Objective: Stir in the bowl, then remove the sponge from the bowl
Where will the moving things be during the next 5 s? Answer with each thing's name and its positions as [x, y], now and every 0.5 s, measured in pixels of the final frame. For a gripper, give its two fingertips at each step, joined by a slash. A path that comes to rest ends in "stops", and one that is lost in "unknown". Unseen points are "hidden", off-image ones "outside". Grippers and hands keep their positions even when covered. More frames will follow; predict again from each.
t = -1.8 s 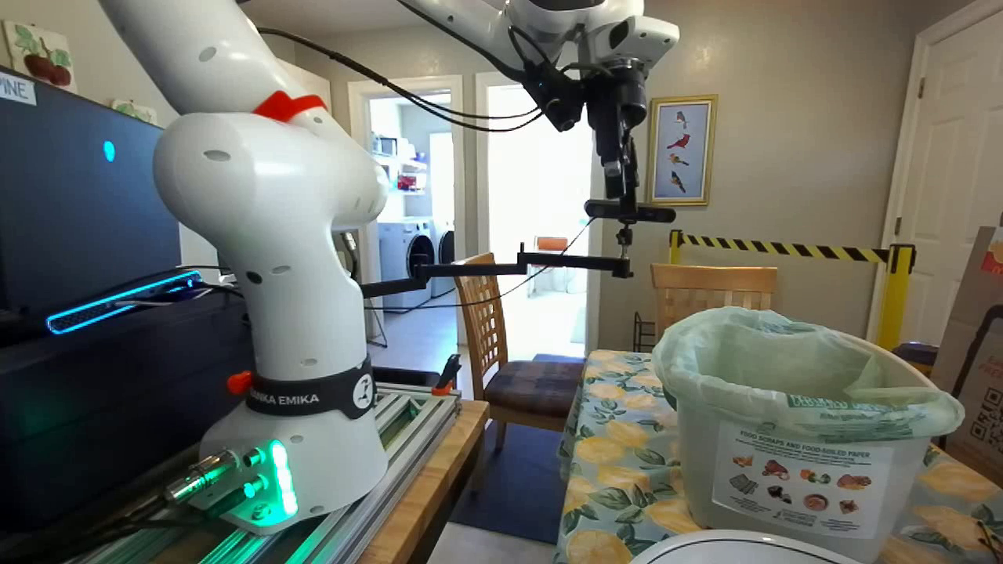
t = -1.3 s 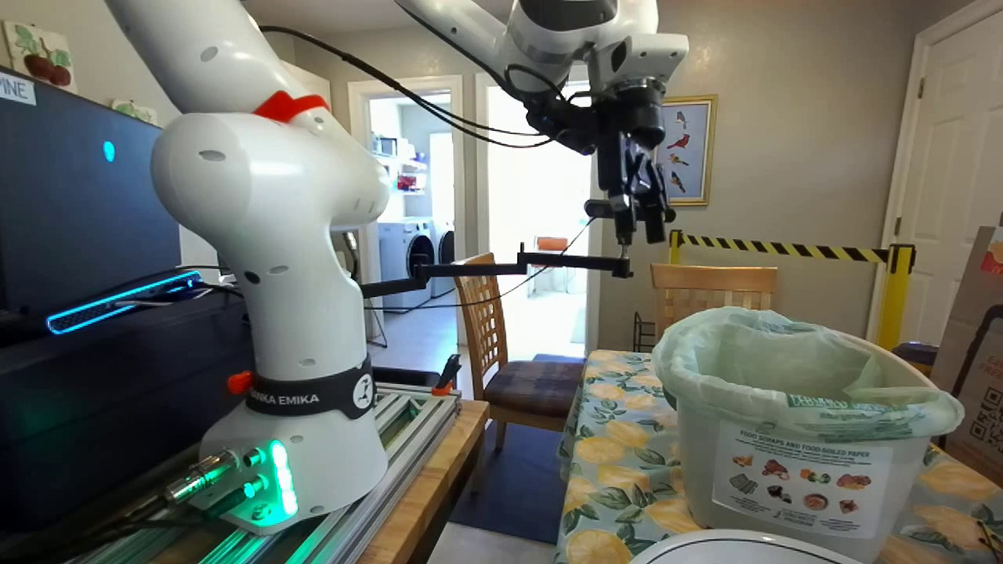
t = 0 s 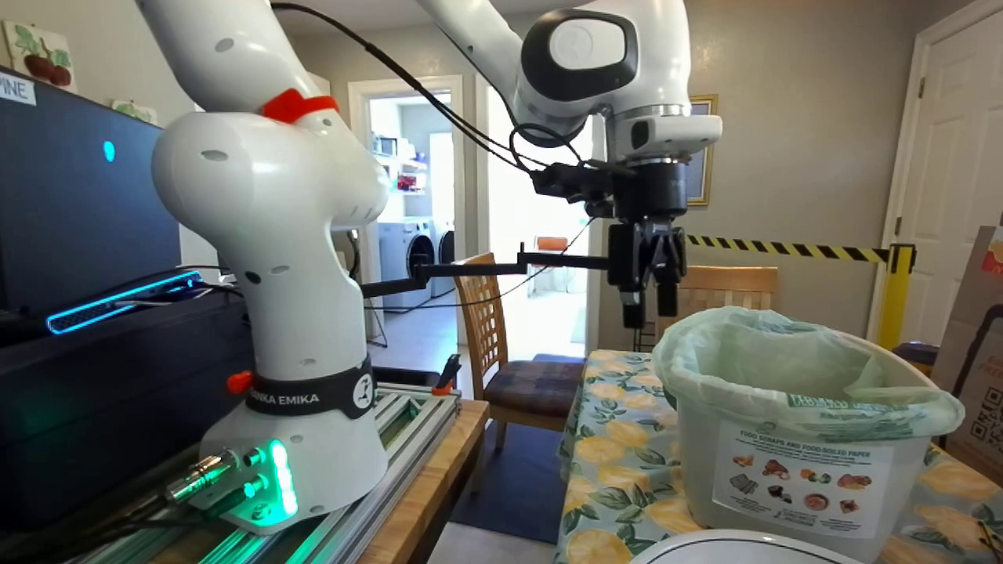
gripper: [641, 326]/[670, 315] [640, 393]/[693, 382] [677, 501]/[703, 456] [672, 538]/[691, 482] outside/[681, 526] outside outside outside outside outside/[858, 562] outside/[826, 541]

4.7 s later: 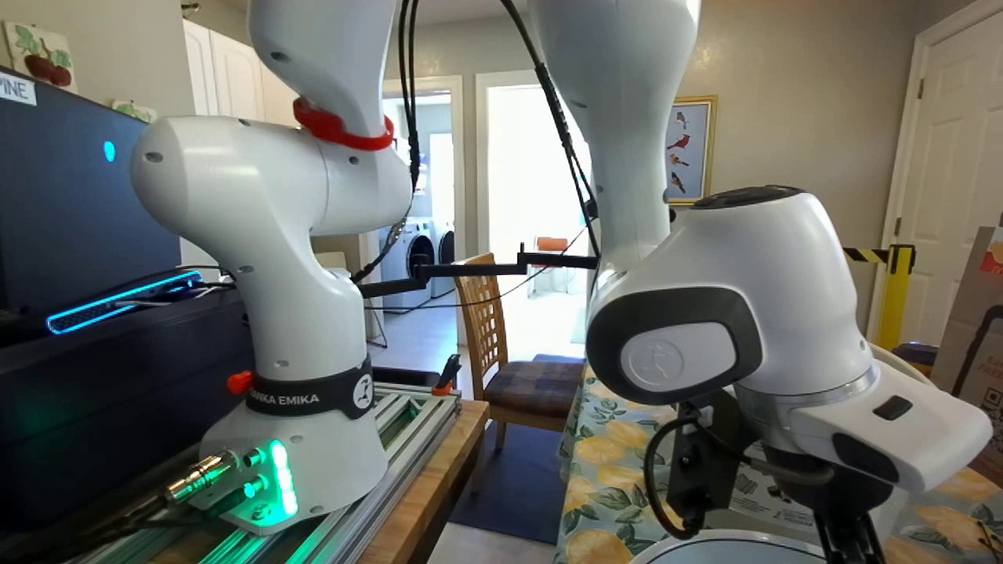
gripper: outside/[850, 550] outside/[816, 544] outside/[803, 546] outside outside outside outside outside outside outside outside

